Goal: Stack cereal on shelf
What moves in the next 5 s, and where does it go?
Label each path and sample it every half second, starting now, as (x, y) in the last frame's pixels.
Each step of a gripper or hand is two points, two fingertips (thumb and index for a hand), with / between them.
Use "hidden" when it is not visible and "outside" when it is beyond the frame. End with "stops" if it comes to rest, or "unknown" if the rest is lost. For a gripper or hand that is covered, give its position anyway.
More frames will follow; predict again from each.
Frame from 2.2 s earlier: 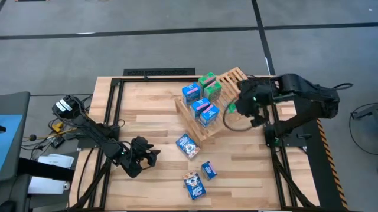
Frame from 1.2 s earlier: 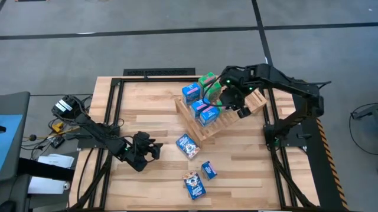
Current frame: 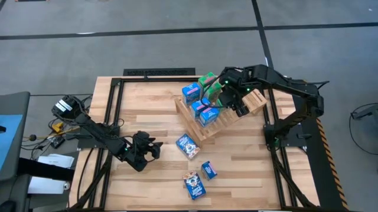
robot's right gripper: (227, 108)/(222, 99) (227, 109)/(222, 99) (227, 109)/(223, 99) (228, 108)/(224, 97) (228, 102)/(225, 91) (231, 98)/(228, 86) (250, 90)/(251, 77) (247, 93)/(249, 87) (237, 98)/(238, 95) (228, 100)/(229, 97) (239, 96)/(240, 93)

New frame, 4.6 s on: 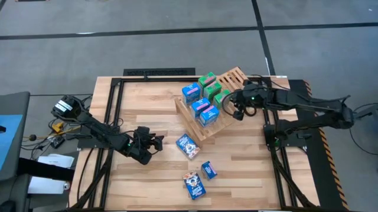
robot's left gripper: (157, 134)/(164, 136) (157, 135)/(164, 138) (157, 137)/(165, 141) (157, 139)/(164, 145) (159, 142)/(164, 149) stops
robot's right gripper: (228, 100)/(229, 97) (242, 101)/(243, 97) (244, 141)/(245, 132) (227, 165)/(231, 157) (211, 175)/(215, 165) (204, 174)/(209, 165) (206, 170)/(211, 162) (208, 175)/(212, 166) (209, 175)/(214, 166) (209, 176)/(214, 167) (217, 178)/(222, 169)

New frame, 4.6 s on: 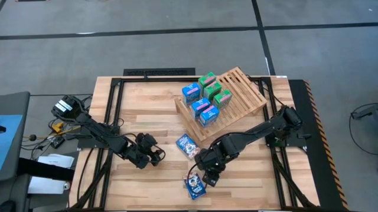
robot's right gripper: (210, 179)/(215, 170) (217, 180)/(223, 170) (213, 177)/(218, 168) (210, 175)/(215, 166) (209, 171)/(214, 162) (208, 171)/(214, 163) (219, 182)/(227, 172) (218, 192)/(225, 183) (215, 193)/(224, 182) (213, 185)/(224, 174) (212, 185)/(222, 173)

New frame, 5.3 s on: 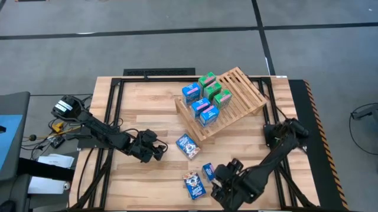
dark blue cereal box: (209, 173) (209, 173) (209, 173) (209, 173) (209, 173) (209, 173) (209, 173) hidden (225, 140) (246, 85) (251, 61)
robot's right gripper: (212, 182)/(221, 168) (204, 175)/(213, 162) (202, 176)/(211, 163) (205, 176)/(214, 164) (207, 176)/(214, 165) (207, 175)/(213, 166) (208, 172)/(211, 167) (211, 165)/(213, 159) (226, 143)/(226, 136) (257, 80)/(260, 73) (254, 65)/(256, 58)

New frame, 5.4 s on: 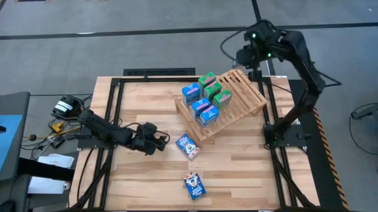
dark blue cereal box: (241, 64) (235, 67) (231, 72) (231, 79) (231, 80) (229, 80) stops
human hand: outside outside (270, 205)/(283, 206) (284, 210)/(291, 207) (279, 208)/(286, 205) (259, 208)/(273, 208) (252, 206)/(270, 208) (251, 206)/(268, 208) (252, 206)/(269, 210) outside outside
robot's left gripper: (158, 131)/(167, 137) (159, 129)/(168, 135) (160, 130)/(168, 136) (160, 127)/(168, 133) (159, 127)/(168, 133) (159, 125)/(168, 131) (159, 125)/(168, 131) (159, 125)/(168, 131) (159, 125)/(168, 131) (159, 125)/(168, 131) (169, 127)/(176, 134)
robot's right gripper: (240, 64)/(239, 58) (231, 68)/(229, 63) (230, 73)/(228, 68) (232, 80)/(229, 75) (230, 82)/(227, 77) (228, 82)/(225, 78) (229, 83)/(224, 75) (227, 82)/(223, 73) (226, 82)/(221, 71) (227, 77)/(223, 65) (231, 84)/(232, 70)

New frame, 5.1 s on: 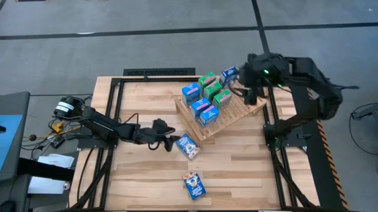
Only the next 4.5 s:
blue Frosted Flakes box: (194, 185) (194, 185) (194, 185) (194, 185) (194, 185) (196, 183) (196, 178) (197, 173) (194, 165) (194, 168)
robot's left gripper: (173, 128)/(180, 136) (177, 141)/(182, 148) (174, 148)/(179, 155) (179, 150)/(182, 159) (181, 159)/(180, 171) (192, 168)/(192, 176) (190, 163)/(191, 167) (187, 164)/(188, 165) stops
robot's right gripper: (232, 88)/(234, 74) (238, 106)/(239, 92) (236, 138)/(236, 124) (234, 158)/(236, 142) (221, 186)/(226, 172) (214, 196)/(219, 183) (221, 201)/(225, 186) (217, 195)/(215, 181) (204, 188)/(203, 175) (198, 180)/(201, 166)

